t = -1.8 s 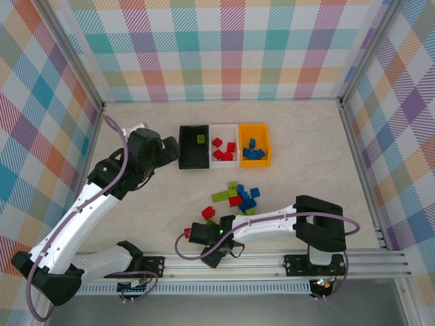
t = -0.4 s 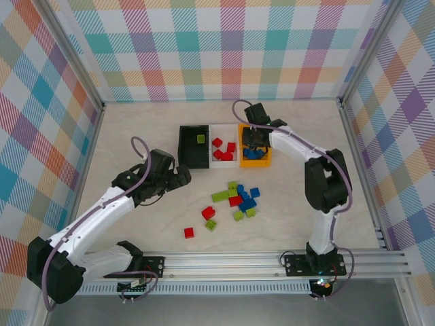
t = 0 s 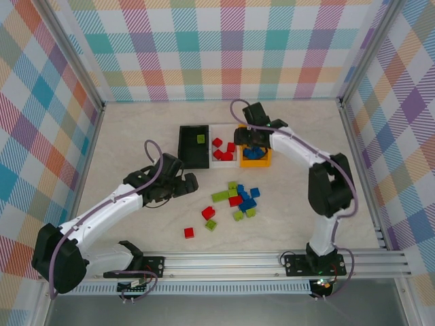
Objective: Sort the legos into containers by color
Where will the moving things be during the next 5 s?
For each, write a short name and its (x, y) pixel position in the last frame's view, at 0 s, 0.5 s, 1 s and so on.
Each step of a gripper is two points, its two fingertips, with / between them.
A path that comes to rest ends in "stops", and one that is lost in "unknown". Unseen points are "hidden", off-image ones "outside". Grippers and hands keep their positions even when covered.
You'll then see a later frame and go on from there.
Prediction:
small green brick: (211, 225) (211, 225) hidden hidden hidden hidden (190, 153) (196, 158) (196, 158) hidden hidden
robot's left gripper: (169, 192)/(192, 184) (156, 188)/(181, 180) (151, 188)/(176, 178) (151, 188)/(176, 179) (151, 188)/(176, 179) (156, 197)/(180, 188) (171, 204)/(194, 199) (180, 227)/(197, 228) (182, 233)/(192, 234) (194, 192)/(202, 192) (220, 147)/(227, 147)
robot's right gripper: (238, 139)/(253, 140) (209, 215)/(223, 204) (209, 232)/(220, 220) (208, 228)/(213, 222) (194, 172)/(200, 168) (191, 147)/(198, 144) (192, 145)/(206, 140) (217, 160)/(231, 156) (225, 158)/(240, 154) (235, 162)/(251, 159) (246, 171)/(262, 169)

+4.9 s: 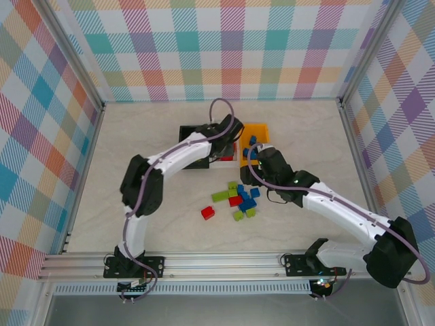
robot's left gripper: (216, 150)/(223, 150) (219, 146)/(230, 146) (208, 162)/(228, 162) (190, 203)/(214, 206) (197, 211)/(217, 216) (203, 207)/(214, 210) (202, 186)/(222, 190) (195, 207)/(215, 214) (202, 209)/(210, 211) (218, 149)/(226, 149) (217, 139)/(228, 140)
robot's right gripper: (244, 171)/(260, 169) (248, 170)/(265, 168) (249, 169)/(267, 168) (248, 171)/(266, 169) (249, 170)/(267, 169) (249, 170)/(267, 169) (251, 170)/(269, 169) (251, 170)/(269, 169) (252, 170)/(269, 169) (253, 170)/(271, 170) (252, 174)/(270, 173)

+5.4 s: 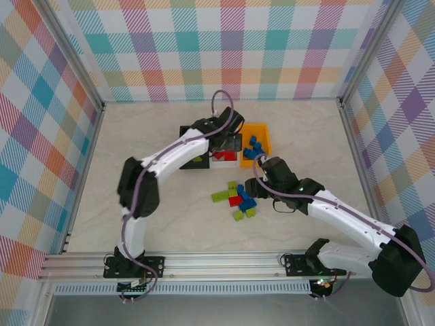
small green brick: (251, 212) hidden hidden hidden hidden hidden hidden (198, 144) stops
robot's left gripper: (210, 142)/(234, 143) (182, 177)/(208, 177) (173, 182)/(199, 180) (172, 185)/(198, 182) (171, 185)/(197, 182) (170, 185)/(196, 182) (159, 195)/(185, 191) stops
robot's right gripper: (249, 185)/(263, 184) (248, 218)/(262, 215) (248, 218)/(259, 215) (242, 211)/(255, 208) (243, 210)/(253, 207) (246, 209)/(253, 207) (201, 153)/(208, 151) (187, 141)/(199, 139) (203, 151)/(219, 148) (229, 211)/(245, 206) (227, 215)/(239, 210)

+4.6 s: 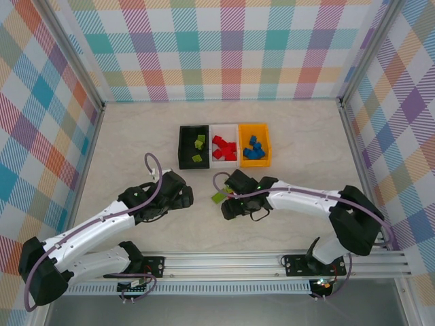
robot's left gripper: (160, 197)/(186, 194) (160, 197)/(185, 193) (158, 196)/(184, 192) (157, 196)/(183, 192) (158, 197)/(184, 193) (161, 196)/(186, 192) (162, 196)/(187, 193) (162, 196)/(187, 192) (163, 195)/(188, 191) (168, 197)/(193, 195) (172, 195)/(197, 192)
robot's right gripper: (227, 213)/(243, 208) (227, 214)/(237, 210) (222, 201)/(229, 198) (193, 148)/(200, 146) (198, 149)/(212, 146) (245, 190)/(260, 189) (251, 184)/(264, 184) (251, 189)/(260, 190) (256, 170)/(262, 171) (247, 144)/(258, 145) (241, 161)/(258, 162)

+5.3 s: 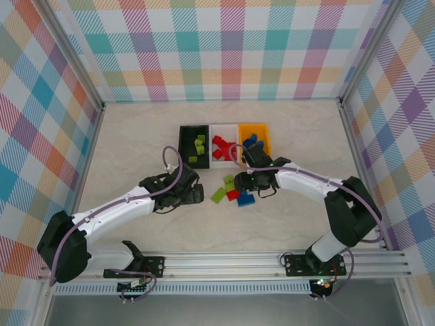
small blue brick: (243, 191) hidden hidden (260, 144) hidden hidden hidden hidden (260, 144) stops
long green brick: (219, 195) (219, 195) (219, 195) (219, 195) (219, 195) hidden hidden hidden (190, 183) hidden (183, 187)
robot's left gripper: (172, 195)/(197, 192) (172, 195)/(196, 192) (172, 195)/(197, 192) (172, 195)/(197, 193) (198, 190)/(219, 194) (205, 194)/(221, 200) (184, 181)/(207, 186) (154, 180)/(181, 175) (140, 189)/(168, 184) (139, 189)/(166, 184) (133, 185)/(161, 179)
robot's right gripper: (239, 185)/(252, 184) (241, 191)/(248, 190) (249, 166)/(254, 166) (247, 136)/(259, 137) (251, 140)/(265, 141) (252, 145)/(266, 147) (252, 146)/(266, 148) (205, 181)/(218, 176) (189, 188)/(203, 181) (185, 183)/(198, 176) (176, 195)/(190, 185)

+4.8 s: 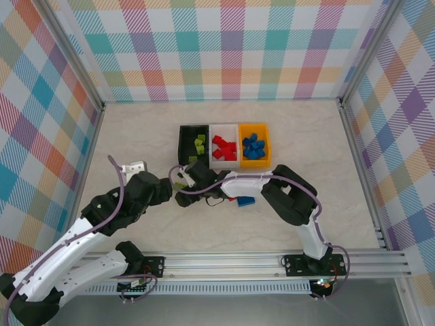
long green brick: (183, 187) (183, 187) hidden hidden hidden hidden (190, 145) stops
long blue brick: (246, 200) (246, 200) (246, 200) (246, 200) (246, 200) (246, 200) (246, 200) hidden hidden hidden (255, 145)
robot's left gripper: (137, 188)/(164, 183) (132, 184)/(160, 178) (132, 185)/(160, 179) (133, 185)/(162, 179) (134, 185)/(162, 179) (141, 190)/(168, 184) (150, 189)/(176, 183) (160, 190)/(185, 185) (160, 191)/(185, 186) (160, 191)/(186, 187) (173, 193)/(198, 191)
robot's right gripper: (180, 198)/(192, 190) (174, 190)/(187, 180) (178, 191)/(185, 183) (182, 190)/(186, 186) (198, 180)/(202, 177) (190, 139)/(199, 136) (209, 156)/(225, 152) (239, 204)/(262, 199) (235, 205)/(254, 199) (238, 199)/(252, 195) (251, 138)/(265, 140)

